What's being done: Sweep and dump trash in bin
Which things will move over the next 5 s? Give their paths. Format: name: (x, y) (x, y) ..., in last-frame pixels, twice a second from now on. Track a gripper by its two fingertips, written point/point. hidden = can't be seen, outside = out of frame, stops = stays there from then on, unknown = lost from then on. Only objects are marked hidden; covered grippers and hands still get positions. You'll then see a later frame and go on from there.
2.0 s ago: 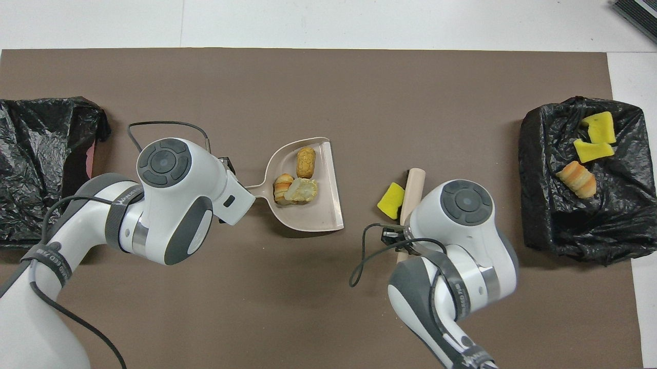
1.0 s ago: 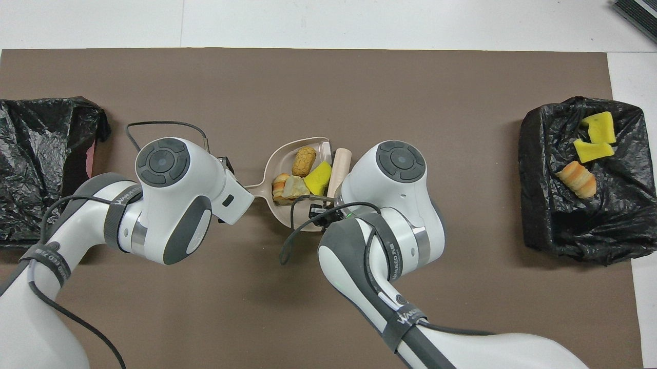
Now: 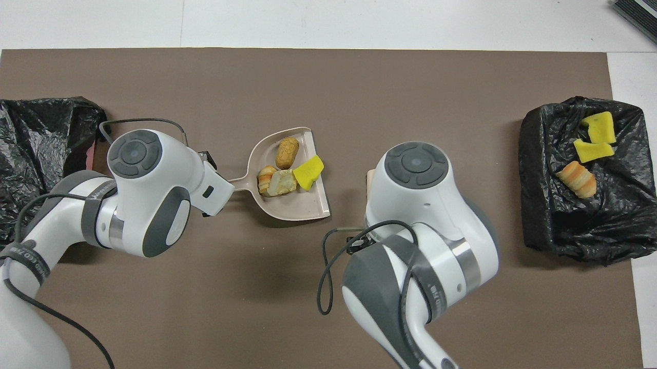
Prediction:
beige dustpan: (280, 177) (247, 164) (239, 169) (239, 169) (241, 173) (239, 173) (224, 163) (182, 141) (109, 137) (22, 159) (2, 180)
beige hand brush: (374, 238) (317, 266) (295, 287) stops
yellow sponge piece: (308, 171) (275, 155) (266, 161) (266, 163) (268, 166) (269, 170) (255, 160) (214, 135) (134, 123) (22, 131) hidden
brown oval nugget: (286, 153) (251, 139) (242, 145) (242, 145) (245, 152) (249, 155) (234, 145) (191, 121) (156, 107) hidden hidden
small striped croissant: (267, 181) (233, 170) (226, 175) (226, 175) (228, 181) (226, 182) (212, 172) (169, 152) (135, 141) hidden hidden
pale food chunk: (282, 182) (250, 169) (241, 175) (241, 176) (245, 182) (244, 182) (229, 171) (187, 150) (153, 138) hidden hidden
left gripper: (227, 181)/(229, 192) (188, 173)/(191, 183) (179, 181)/(183, 192) (184, 175)/(189, 194) (187, 184)/(191, 196) (186, 185)/(189, 195) (168, 177)/(171, 188) (116, 162)/(120, 172) (76, 156)/(81, 166) outside outside
right gripper: (368, 261)/(379, 261) (311, 291)/(323, 291) (290, 312)/(301, 312) (293, 316)/(305, 316) (291, 317)/(308, 317) (296, 303)/(315, 303) (372, 264)/(391, 263) (487, 222)/(506, 217) (567, 195)/(586, 189) outside outside

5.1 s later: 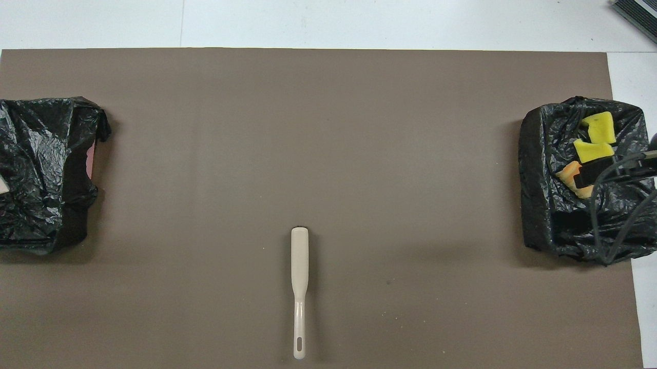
beige dustpan: (1, 184) hidden hidden (29, 96) (124, 80) (240, 105) (289, 124) (291, 131) (294, 139) stops
small striped croissant: hidden (21, 189) (41, 214) (41, 214) (41, 214) (41, 214) (41, 214) (41, 214) (41, 214) (41, 214) hidden
left gripper: outside outside outside outside (69, 110)/(79, 119) (210, 146)/(222, 151) (276, 172)/(288, 174) (279, 177)/(291, 179) (283, 183)/(295, 184) (266, 181)/(282, 182) (181, 172)/(199, 175)

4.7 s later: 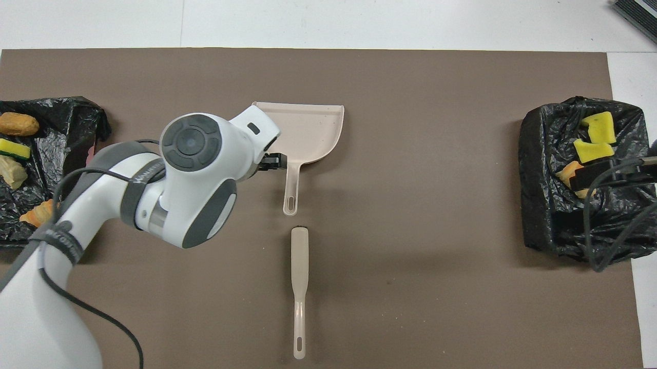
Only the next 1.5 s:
left gripper: (242, 174)/(261, 176) (120, 169)/(138, 173) (48, 176)/(66, 180) (2, 178)/(20, 181)

